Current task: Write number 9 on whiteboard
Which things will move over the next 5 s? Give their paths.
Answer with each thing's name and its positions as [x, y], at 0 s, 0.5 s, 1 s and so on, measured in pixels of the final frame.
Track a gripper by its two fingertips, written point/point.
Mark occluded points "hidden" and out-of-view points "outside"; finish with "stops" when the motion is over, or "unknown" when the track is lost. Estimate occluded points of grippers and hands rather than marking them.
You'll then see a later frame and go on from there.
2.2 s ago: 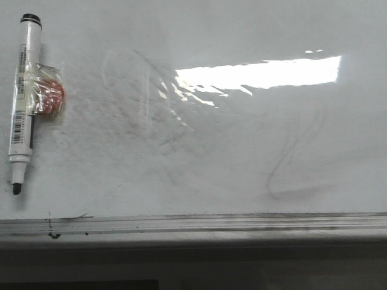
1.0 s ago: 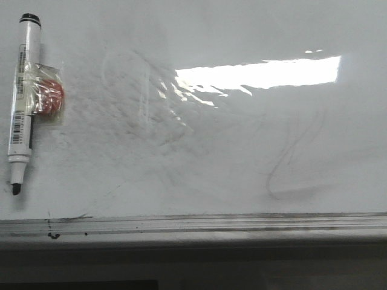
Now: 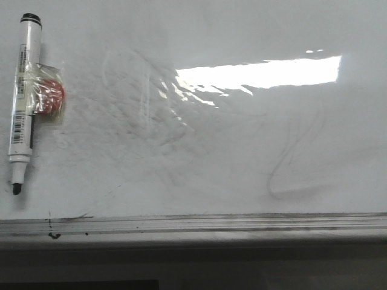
white marker with taped red magnet: [28, 99] [28, 99] [28, 99] [28, 99] [28, 99] [28, 99] [38, 97] [55, 95] [86, 84] [102, 78] [104, 79]
left gripper: outside outside outside outside outside [23, 141]/[12, 132] [44, 152]/[32, 142] [49, 152]/[35, 139] [69, 150]/[54, 125] [80, 148]/[66, 116] [80, 150]/[68, 118]
right gripper: outside outside outside outside outside outside outside outside [161, 30]/[210, 31] [137, 42]/[180, 43] [97, 62]/[130, 62]

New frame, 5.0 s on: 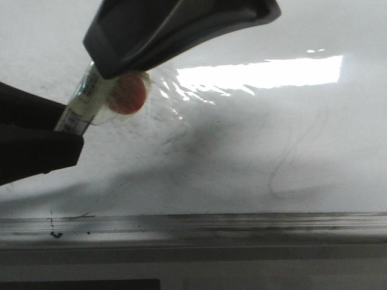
white marker with taped red magnet: [104, 79] [134, 8] [121, 7] [123, 10] [169, 47] [146, 62] [107, 54] [90, 49] [69, 55] [45, 70] [21, 86]
left gripper: [80, 150]/[68, 118] outside outside outside outside [68, 109]/[51, 86] [91, 108]/[66, 81] [99, 98]/[70, 77] [84, 95]/[58, 81] [66, 100]/[45, 89] [48, 106]/[32, 97]
right gripper: [97, 62]/[130, 62] outside outside outside [186, 40]/[216, 43] [144, 29]/[179, 33] [105, 17]/[146, 22] [87, 7]/[142, 19] [85, 5]/[144, 19] [94, 9]/[145, 22] [102, 13]/[146, 24]

